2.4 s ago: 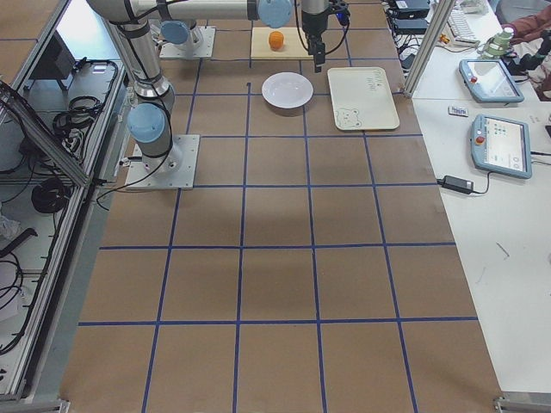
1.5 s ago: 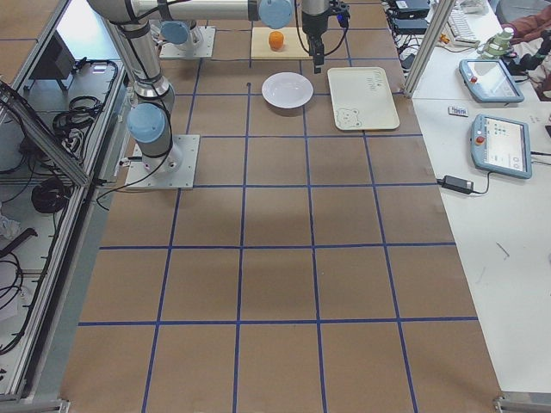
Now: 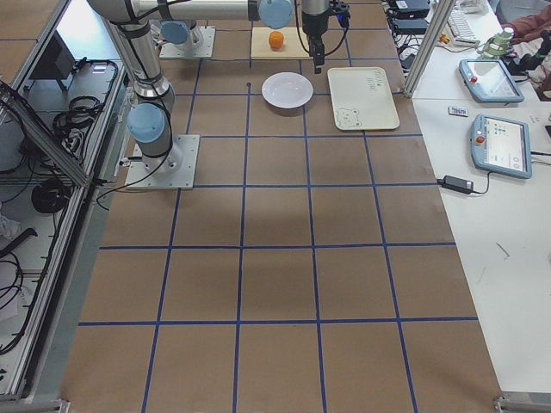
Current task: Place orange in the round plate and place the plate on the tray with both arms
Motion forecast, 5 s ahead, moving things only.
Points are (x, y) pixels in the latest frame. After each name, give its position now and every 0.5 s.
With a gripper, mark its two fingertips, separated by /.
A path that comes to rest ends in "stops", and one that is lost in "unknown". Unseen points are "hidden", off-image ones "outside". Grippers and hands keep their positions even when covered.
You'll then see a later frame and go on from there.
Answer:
orange: (276, 40) (276, 40) (276, 40) (276, 40) (276, 40) (278, 44) (280, 51) (283, 59) (283, 68) (283, 78) (283, 88)
robot's left gripper: outside outside outside/(280, 11) (279, 17)/(275, 28) (280, 29)/(273, 38) (280, 35)/(275, 42) (283, 32)/(280, 40) (283, 48)/(284, 57) (283, 73)/(286, 81) (286, 74)/(290, 85) (295, 47)/(300, 58)

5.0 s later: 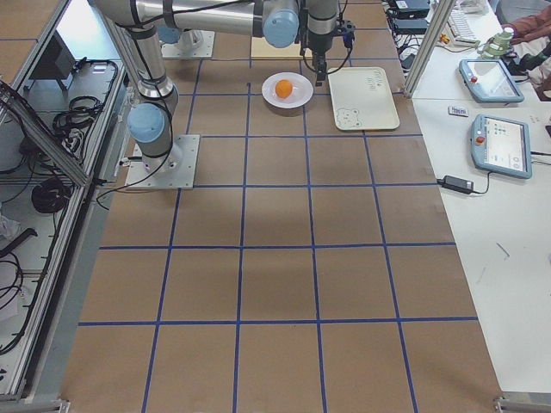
white round plate: (287, 90) (287, 90) (287, 90) (287, 90) (287, 90) (287, 90) (289, 87) (308, 75) (350, 80) (362, 87) (368, 93)
robot's left gripper: (296, 44)/(301, 55) (298, 2)/(301, 13) outside stops
robot's right gripper: (316, 66)/(319, 84) (317, 77)/(317, 98) (305, 86)/(305, 108) (297, 93)/(296, 114) (291, 94)/(289, 114) (288, 95)/(286, 110) (287, 100)/(286, 102) (308, 88)/(308, 90) (347, 91)/(346, 93) (363, 103)/(362, 104) (368, 104)/(364, 116)

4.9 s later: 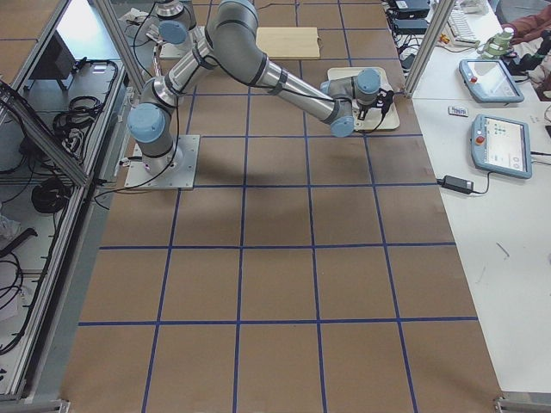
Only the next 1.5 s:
robot's right gripper: (366, 105)/(364, 113) (365, 102)/(363, 120) (336, 69)/(337, 87) (304, 61)/(306, 78)

